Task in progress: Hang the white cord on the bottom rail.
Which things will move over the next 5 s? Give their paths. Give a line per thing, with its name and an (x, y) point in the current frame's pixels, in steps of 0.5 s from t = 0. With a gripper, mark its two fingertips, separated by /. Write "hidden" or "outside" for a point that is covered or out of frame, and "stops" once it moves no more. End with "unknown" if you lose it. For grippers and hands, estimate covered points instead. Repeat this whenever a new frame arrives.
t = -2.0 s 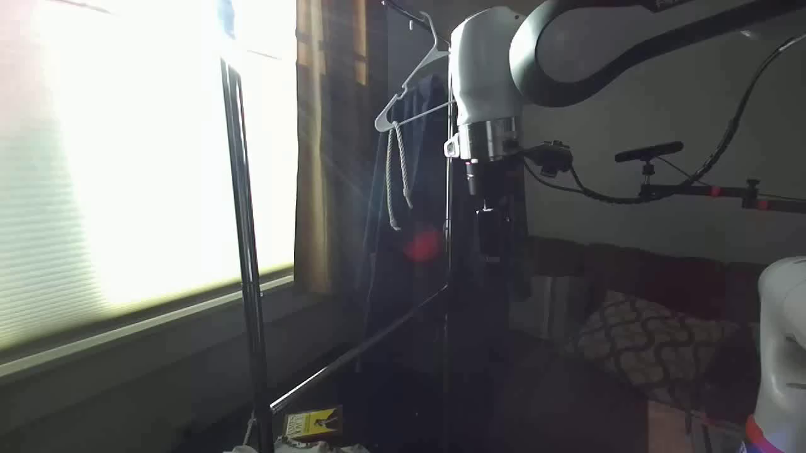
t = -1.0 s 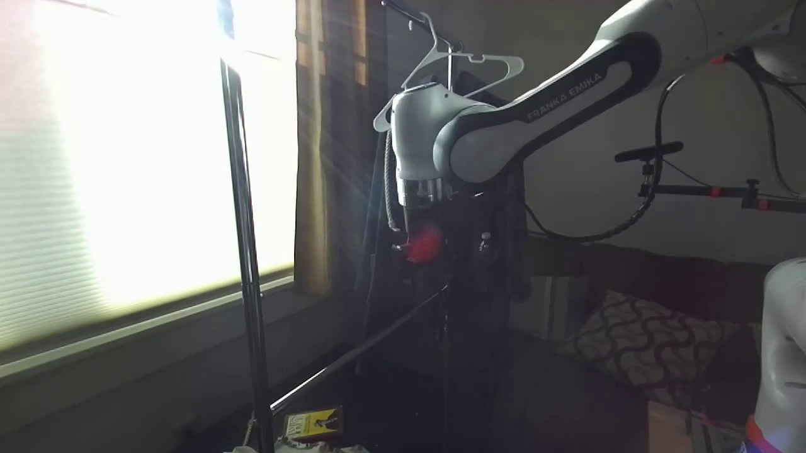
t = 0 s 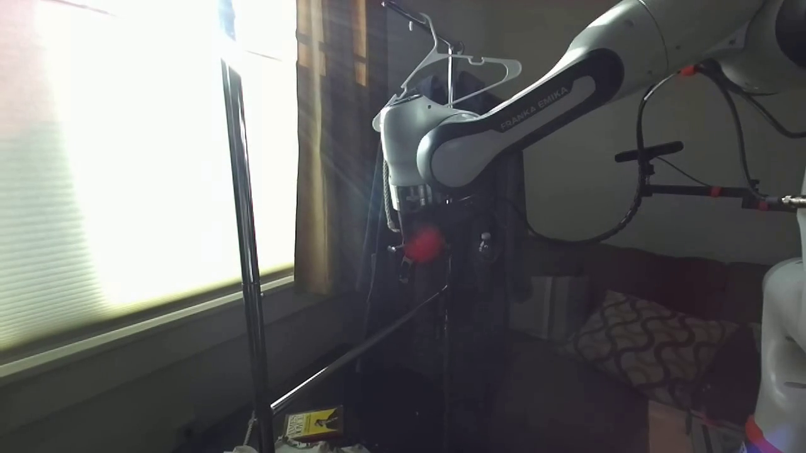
gripper: (443, 271)/(411, 289) (482, 292)/(460, 307) (490, 301)/(468, 315) (489, 316)/(476, 326) (506, 336)/(497, 341) (478, 287)/(466, 286) (470, 210)/(455, 194) (456, 148)/(437, 121) (439, 127)/(418, 110) (421, 101)/(400, 95) (420, 112)/(399, 107)

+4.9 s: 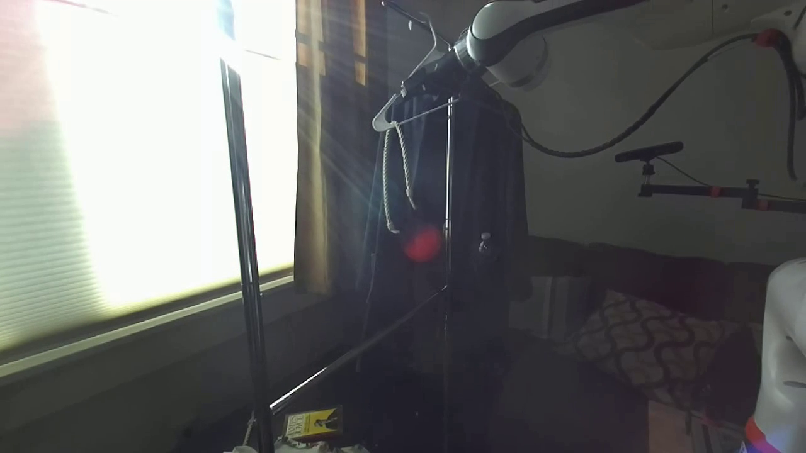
gripper: (419, 109)/(398, 104) (414, 128)/(396, 126) (407, 127)/(393, 125) (402, 126)/(394, 125) (399, 126)/(396, 126) (407, 126)/(391, 124) (414, 126)/(391, 122) (415, 127)/(392, 122) (415, 128)/(392, 122) (421, 121)/(397, 118) (416, 130)/(392, 127)

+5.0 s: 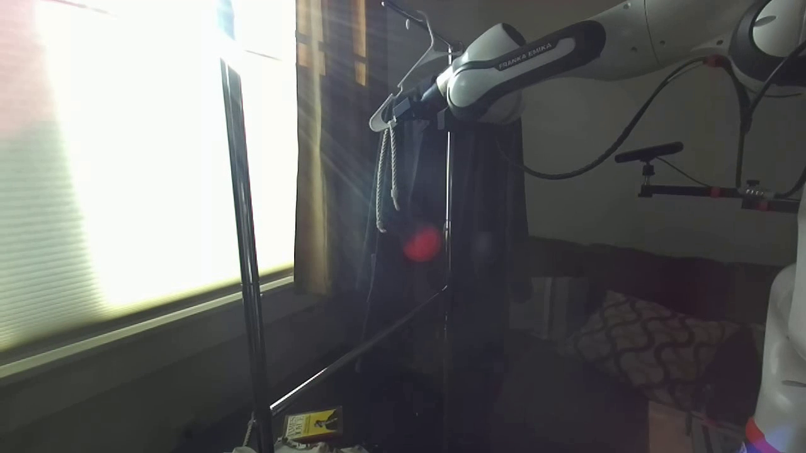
white cord: (387, 175) (397, 174) (393, 175) (392, 174) (395, 173) (378, 160) (377, 115) (389, 92) (409, 68) (408, 51) (393, 139)
white plastic hanger: (440, 78) (441, 77) (440, 77) (438, 77) (438, 77) (428, 69) (416, 61) (414, 60) (420, 61) (406, 72) (412, 72)
gripper: (416, 130)/(392, 127) (406, 137)/(382, 128) (408, 130)/(386, 121) (399, 129)/(389, 126) (394, 128)/(391, 127) (382, 115)/(379, 113) (372, 63)/(370, 60) (399, 52)/(397, 48) outside outside (398, 83)/(396, 80)

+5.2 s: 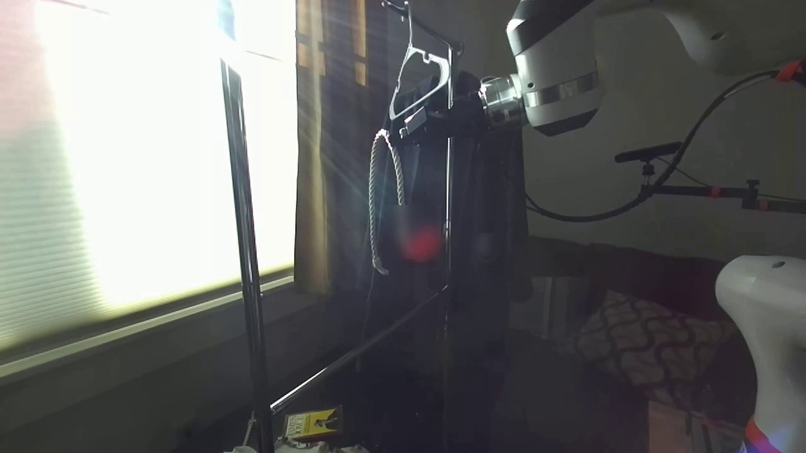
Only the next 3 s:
white cord: (384, 195) (368, 216) (352, 238) (338, 260) (346, 288) (364, 323) (380, 347)
gripper: (392, 142)/(390, 140) (384, 154)/(382, 153) (352, 180)/(350, 178) (335, 206)/(333, 205) (342, 242)/(340, 242) (354, 274)/(352, 274) (384, 306)/(381, 307)

